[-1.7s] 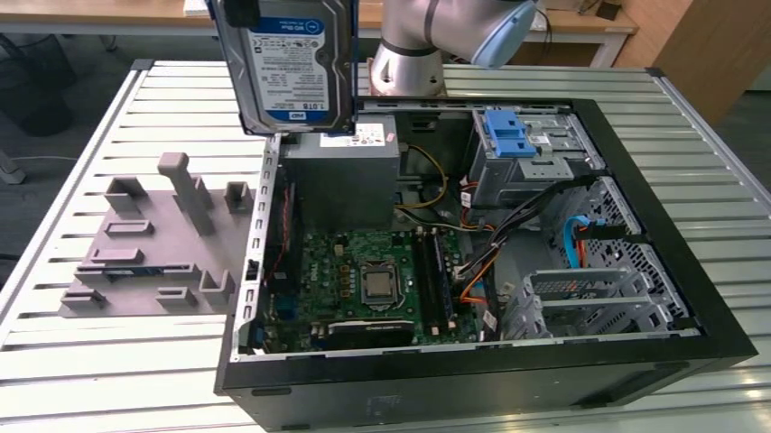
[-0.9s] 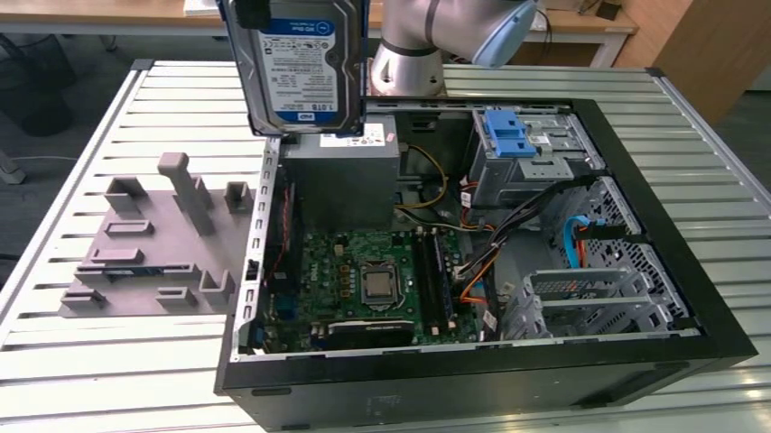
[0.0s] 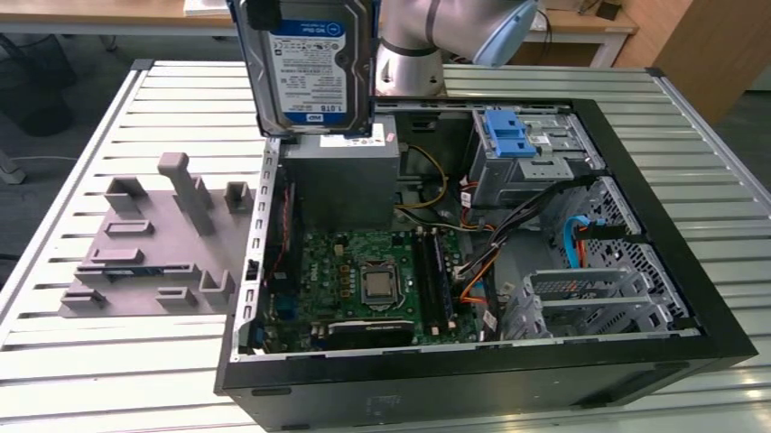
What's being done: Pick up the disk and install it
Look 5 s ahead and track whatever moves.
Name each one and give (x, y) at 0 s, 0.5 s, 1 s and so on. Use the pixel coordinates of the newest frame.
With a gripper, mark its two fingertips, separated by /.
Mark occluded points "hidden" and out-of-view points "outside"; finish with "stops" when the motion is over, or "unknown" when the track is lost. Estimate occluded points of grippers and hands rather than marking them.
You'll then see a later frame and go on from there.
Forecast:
hard disk in blue caddy: (310, 61) (315, 62) (317, 63) (318, 63) (324, 63) (331, 63) (337, 64) (347, 64) (353, 65) (355, 67) (360, 69)
gripper: (277, 13)/(273, 29) (282, 13)/(278, 30) (282, 14)/(278, 30) (283, 14)/(279, 30) (288, 14)/(284, 30) (295, 14)/(292, 30) (304, 14)/(301, 30) (314, 14)/(312, 31) (318, 15)/(316, 31) (321, 17)/(319, 34) (322, 23)/(320, 40)

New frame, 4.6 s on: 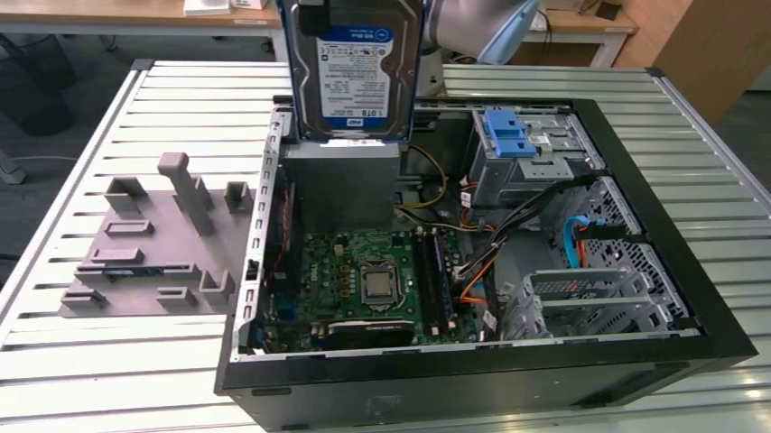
hard disk in blue caddy: (355, 67) (362, 70) (368, 72) (375, 74) (384, 76) (395, 77) (405, 78) (416, 78) (424, 79) (428, 80) (433, 81)
gripper: (322, 18)/(320, 35) (322, 24)/(320, 41) (329, 28)/(327, 45) (341, 29)/(340, 46) (347, 30)/(346, 48) (361, 32)/(360, 49) (372, 33)/(372, 50) (382, 33)/(384, 51) (389, 35)/(391, 52) (393, 36)/(394, 54) (398, 38)/(399, 55)

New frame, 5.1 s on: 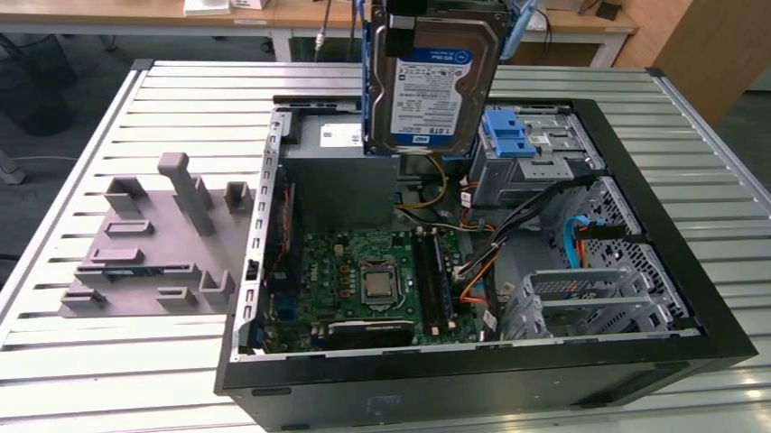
hard disk in blue caddy: (434, 82) (438, 82) (443, 82) (447, 83) (452, 83) (456, 83) (457, 84) (459, 86) (460, 92) (462, 99) (464, 106)
gripper: (399, 38)/(400, 55) (403, 39)/(405, 56) (408, 39)/(410, 56) (414, 39)/(416, 57) (418, 40)/(420, 57) (422, 40)/(424, 57) (422, 40)/(425, 57) (423, 43)/(426, 60) (425, 50)/(428, 69) (427, 58)/(430, 77) (428, 61)/(431, 81)

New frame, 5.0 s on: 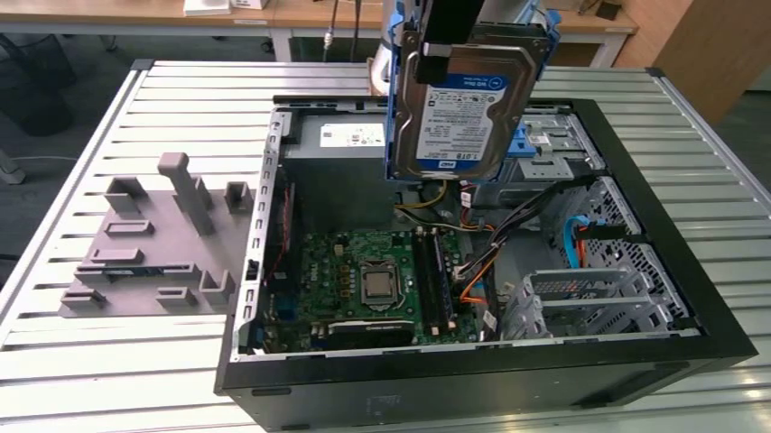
hard disk in blue caddy: (464, 106) (464, 107) (465, 108) (465, 110) (466, 115) (468, 121) (470, 127) (471, 129) (471, 129) (472, 131) (476, 138)
gripper: (428, 61)/(431, 81) (428, 63)/(431, 82) (428, 63)/(431, 83) (428, 65)/(432, 85) (429, 69)/(433, 90) (431, 77)/(435, 98) (432, 82)/(436, 104) (433, 82)/(436, 104) (433, 82)/(436, 104) (433, 84)/(437, 106) (435, 92)/(439, 115)

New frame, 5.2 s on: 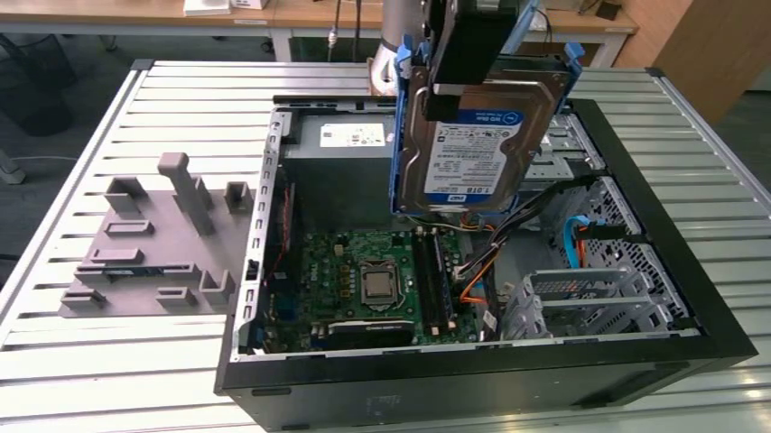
hard disk in blue caddy: (477, 141) (480, 149) (483, 158) (488, 165) (494, 171) (501, 177) (507, 183) (523, 187) (530, 192) (532, 198) (536, 206)
gripper: (437, 93)/(441, 116) (439, 101)/(443, 125) (441, 113)/(445, 138) (448, 115)/(453, 140) (455, 119)/(460, 145) (458, 130)/(463, 157) (467, 136)/(473, 163) (485, 139)/(492, 166) (491, 145)/(498, 173) (490, 153)/(499, 181) (493, 160)/(502, 189)

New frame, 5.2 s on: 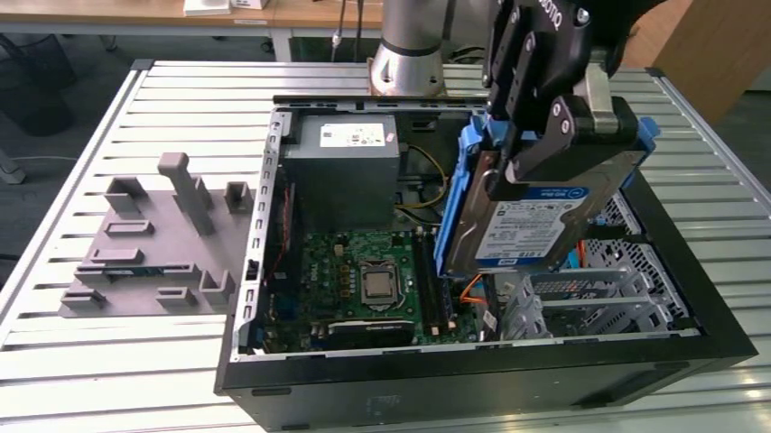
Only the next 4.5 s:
hard disk in blue caddy: (537, 209) (550, 212) (561, 214) (568, 215) (577, 216) (587, 218) (595, 221) (598, 224) (605, 226) (611, 227)
gripper: (497, 164)/(506, 194) (511, 168)/(521, 197) (526, 171)/(537, 200) (532, 172)/(543, 201) (536, 172)/(548, 201) (551, 174)/(563, 203) (558, 179)/(571, 208) (561, 182)/(574, 211) (570, 184)/(583, 213) (577, 185)/(590, 214)

